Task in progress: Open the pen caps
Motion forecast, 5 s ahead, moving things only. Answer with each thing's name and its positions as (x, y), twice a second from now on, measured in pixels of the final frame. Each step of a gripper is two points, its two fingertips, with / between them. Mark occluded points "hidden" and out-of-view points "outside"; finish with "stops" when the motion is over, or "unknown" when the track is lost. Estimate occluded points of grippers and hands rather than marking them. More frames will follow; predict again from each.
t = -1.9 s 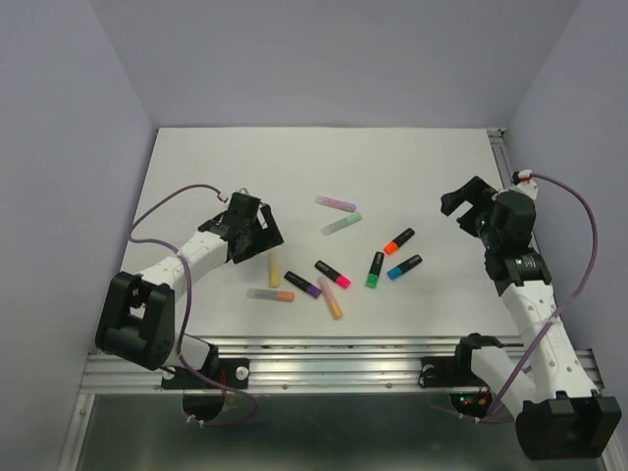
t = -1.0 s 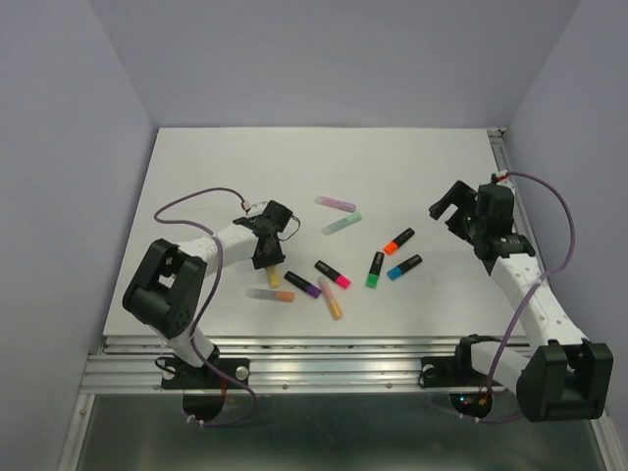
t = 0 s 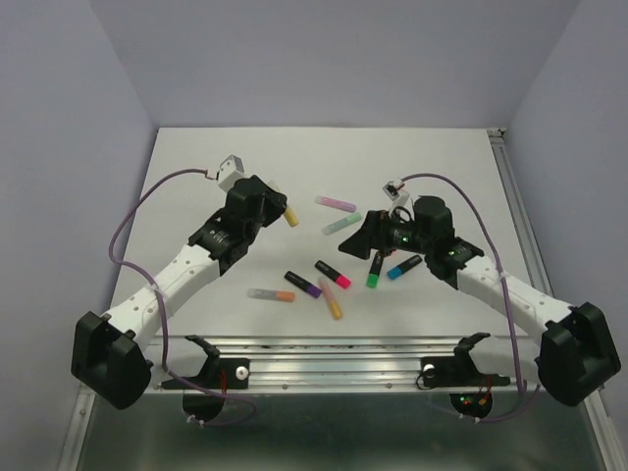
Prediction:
pastel yellow highlighter: (281, 203) (285, 208) (287, 210) hidden hidden hidden (247, 172) (248, 173) (248, 180) (248, 182) hidden
yellow cap: (291, 219) (295, 223) (297, 226) (304, 237) (310, 249) (333, 235) hidden hidden hidden hidden (449, 240)
robot's left gripper: (277, 201)/(283, 197) (285, 216)/(290, 211) (288, 217)/(293, 211) (285, 215)/(290, 210) (265, 175)/(270, 169) (248, 169)/(255, 165) (243, 167)/(250, 165) (245, 170)/(252, 169) (238, 178)/(258, 175) (235, 182)/(262, 176) (244, 204)/(271, 196)
robot's right gripper: (339, 246)/(355, 241) (299, 245)/(314, 238) (282, 240)/(291, 236) (285, 243)/(289, 242) (287, 286)/(290, 285) (351, 220)/(356, 221) (408, 197)/(414, 200) (436, 213)/(441, 215) (463, 241)/(468, 245) (462, 251)/(467, 255) (450, 241)/(473, 257)

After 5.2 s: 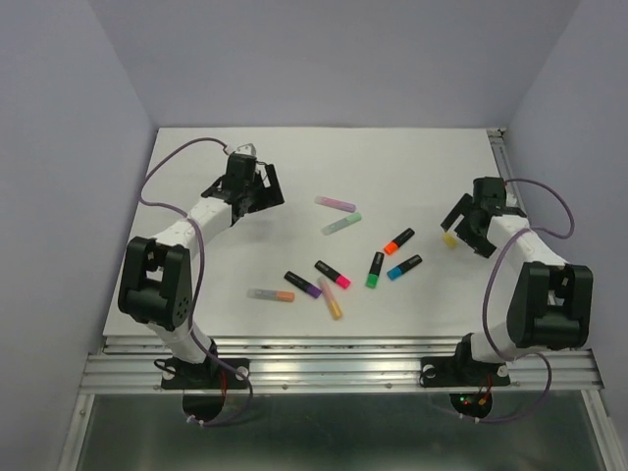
grey highlighter with orange tip: (268, 294) (268, 294) (268, 294) (268, 294) (268, 294) (260, 284) (270, 226) (308, 206) (318, 208) (319, 208) (307, 186)
salmon orange cap: (286, 296) (286, 296) (286, 296) (286, 296) (286, 296) (273, 292) (282, 240) (318, 223) (327, 223) (328, 224) hidden
robot's left gripper: (253, 205)/(281, 198) (246, 265)/(274, 249) (246, 294)/(271, 273) (256, 304)/(278, 286) (259, 299)/(272, 288) (256, 287)/(261, 283) (263, 220)/(268, 215) (308, 204)/(314, 200) (319, 209)/(324, 205) (317, 209)/(322, 205) (291, 170)/(296, 164)
robot's right gripper: (449, 231)/(476, 250) (448, 221)/(475, 241) (451, 218)/(478, 239) (452, 217)/(478, 238) (453, 216)/(480, 237) (446, 214)/(473, 232) (392, 225)/(415, 228) (332, 250)/(352, 238) (312, 239)/(325, 229) (315, 235)/(319, 233) (308, 264)/(311, 262)

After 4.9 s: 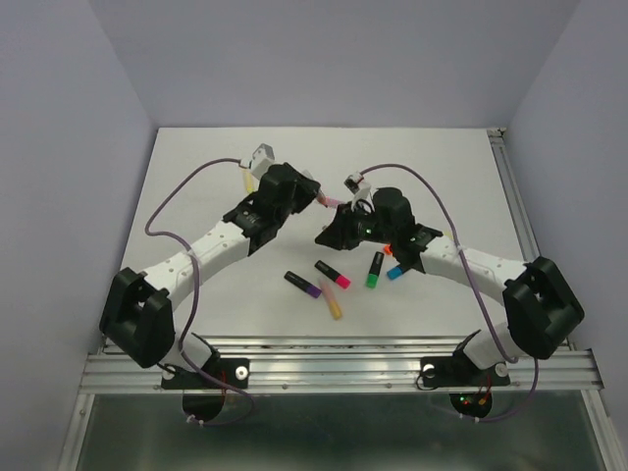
grey highlighter with orange tip: (315, 188) (258, 168) (224, 194) (225, 175) (230, 183) (234, 187) hidden (234, 187) stops
salmon orange cap: hidden (334, 252) hidden hidden hidden hidden hidden (448, 261) stops
robot's left gripper: (310, 188)/(316, 183) (252, 165)/(257, 160) (220, 192)/(227, 188) (223, 174)/(229, 173) (225, 185)/(239, 182) (221, 188)/(250, 178) (246, 226)/(274, 213) (261, 257)/(289, 244) (277, 283)/(305, 271) (287, 285)/(310, 276) (290, 285)/(300, 281)
robot's right gripper: (312, 240)/(316, 239) (322, 263)/(325, 261) (407, 235)/(413, 237) (418, 237)/(423, 239) (425, 239)/(431, 241) (442, 246)/(448, 249) (445, 256)/(451, 259) (443, 258)/(454, 264) (441, 238)/(468, 258) (440, 240)/(466, 260) (435, 241)/(461, 261)

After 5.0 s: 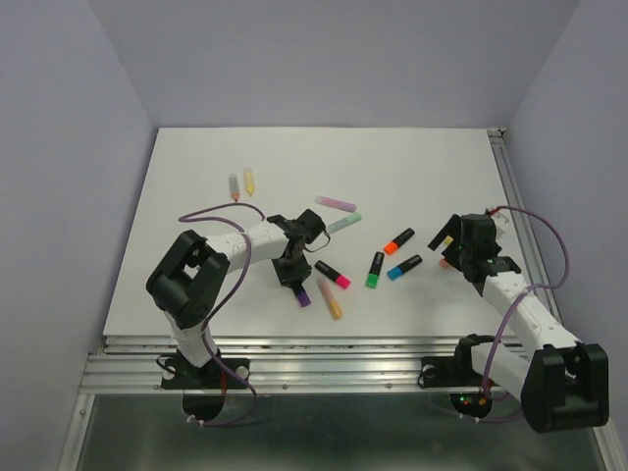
black and purple highlighter: (297, 287) (293, 262) (308, 213) (316, 214) (320, 212) (299, 194) (268, 194) (233, 199) (216, 202) (213, 203) hidden
purple cap: (304, 299) (300, 275) (317, 227) (324, 228) (329, 236) (316, 287) hidden hidden hidden hidden hidden
robot's left gripper: (290, 285)/(300, 281) (283, 255)/(292, 250) (302, 211)/(311, 206) (316, 214)/(325, 209) (317, 213)/(326, 208) (303, 197)/(312, 191) (262, 181)/(270, 175) (218, 199)/(227, 195) (212, 195)/(221, 192) (204, 198)/(231, 186) (240, 199)/(269, 188)
robot's right gripper: (435, 241)/(461, 261) (396, 237)/(416, 242) (346, 262)/(361, 253) (320, 249)/(333, 241) (318, 246)/(321, 245) (307, 286)/(310, 285) (320, 294)/(323, 293) (405, 251)/(409, 252) (428, 258)/(432, 260) (434, 268)/(438, 270) (433, 272)/(448, 280)

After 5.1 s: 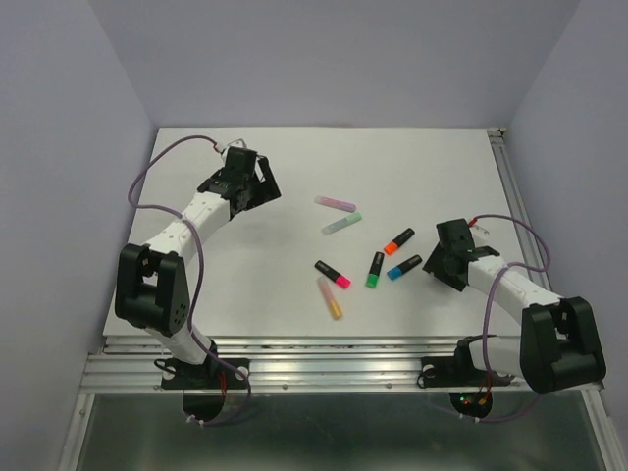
pastel peach highlighter: (329, 296) (329, 296) (329, 296) (328, 297) (320, 300) (319, 275) (327, 231) (331, 224) (331, 222) (318, 212) (285, 189)
amber cap: (336, 311) (336, 311) (336, 311) (334, 311) (324, 315) (321, 289) (334, 245) (340, 238) (341, 235) (340, 250) (339, 287)
robot's left gripper: (246, 205)/(275, 194) (278, 251)/(307, 243) (302, 292)/(331, 288) (314, 294)/(333, 292) (322, 300)/(329, 299) (311, 275)/(318, 274) (330, 219)/(337, 215) (330, 228)/(336, 224) (332, 226)/(338, 222) (331, 226)/(337, 222) (284, 185)/(289, 181)
robot's right gripper: (431, 271)/(451, 282) (426, 254)/(454, 271) (423, 249)/(450, 266) (420, 250)/(447, 266) (414, 251)/(441, 265) (386, 255)/(405, 258) (336, 276)/(355, 264) (326, 253)/(347, 241) (328, 244)/(334, 240) (330, 249)/(335, 246) (333, 293)/(338, 291)

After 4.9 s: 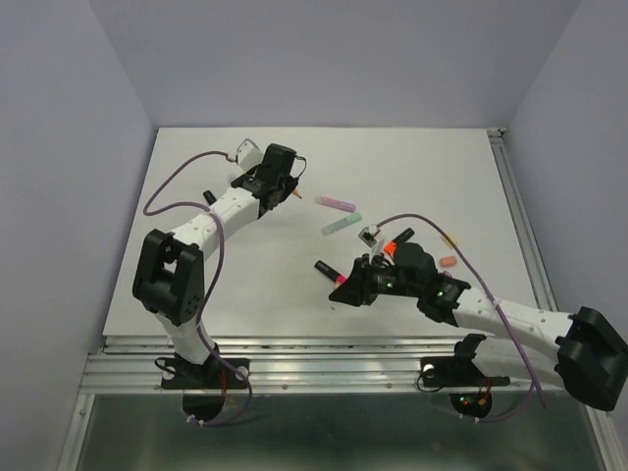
pastel peach highlighter: (289, 187) (267, 196) (242, 222) stops
amber cap: (339, 287) hidden hidden hidden (425, 283) stops
robot's left gripper: (286, 187)/(291, 183) (262, 193)/(268, 190) (238, 219)/(244, 216) (236, 223)/(241, 221) (236, 222)/(242, 220) (236, 222)/(246, 218) (236, 218)/(262, 207) (293, 256)/(323, 245) (307, 282)/(335, 267) (313, 277)/(336, 265) (321, 277)/(329, 273)
robot's right gripper: (328, 294)/(331, 292) (380, 263)/(387, 265) (418, 268)/(425, 272) (422, 271)/(429, 275) (421, 271)/(434, 277) (418, 257)/(443, 270) (415, 246)/(445, 259) (411, 246)/(440, 259) stops

